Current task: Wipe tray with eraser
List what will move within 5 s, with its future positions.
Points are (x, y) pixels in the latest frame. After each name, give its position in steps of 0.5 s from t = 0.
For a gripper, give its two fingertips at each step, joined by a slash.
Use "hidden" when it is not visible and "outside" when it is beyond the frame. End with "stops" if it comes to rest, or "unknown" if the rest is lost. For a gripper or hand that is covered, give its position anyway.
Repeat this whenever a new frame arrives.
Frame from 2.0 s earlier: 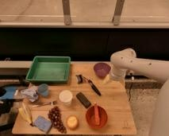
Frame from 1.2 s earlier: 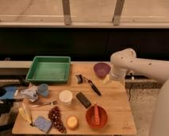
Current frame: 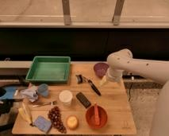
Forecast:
white paper cup: (66, 98) (66, 98) (66, 98) (66, 98) (66, 98) (66, 98) (66, 98) (65, 98) (63, 98) stops
robot's right gripper: (103, 85)/(121, 84) (90, 87)/(107, 83) (80, 96)/(96, 88) (79, 99)/(94, 90) (77, 101)/(92, 92) (76, 105)/(91, 96) (77, 105)/(91, 97) (76, 103)/(90, 96) (73, 102)/(87, 93) (74, 102)/(88, 93) (78, 101)/(86, 96)

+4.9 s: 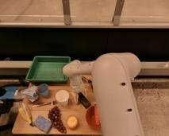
black eraser: (84, 101) (83, 101) (87, 92) (89, 79) (80, 69) (77, 67) (77, 67) (70, 68) (62, 69) (56, 70) (55, 71)
robot's right gripper: (77, 102)/(86, 96) (82, 98)/(83, 97) (87, 90)/(88, 89) (90, 75)/(90, 75) (80, 66)/(81, 66) (77, 62)/(78, 62) (77, 64)/(77, 63) (67, 63)/(68, 63) (61, 64)/(62, 64) (57, 67)/(57, 67) (57, 67)/(57, 67)

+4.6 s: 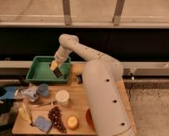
black eraser: (56, 71) (55, 71) (54, 70) (54, 71) (56, 70) (59, 67) (60, 65) (59, 66) (55, 66) (53, 66) (52, 66)
robot's right gripper: (56, 67)/(57, 67) (57, 67)/(57, 67) (55, 68)/(55, 68) (54, 67)/(55, 67) (55, 68)/(56, 67) (60, 64)/(60, 63) (60, 62)/(60, 62) (59, 63)/(59, 62) (55, 63)/(56, 62) (54, 63)/(54, 62) (53, 64)/(54, 63)

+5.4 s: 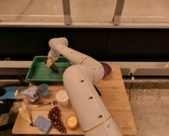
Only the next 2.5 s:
black eraser: (51, 65) (54, 66) (60, 66) (56, 65) (51, 66) (47, 70)
robot's right gripper: (52, 63)/(52, 62) (54, 63)/(55, 62) (61, 63)/(61, 63) (56, 61)/(57, 61) (52, 63)/(53, 62) (48, 69)/(48, 68)

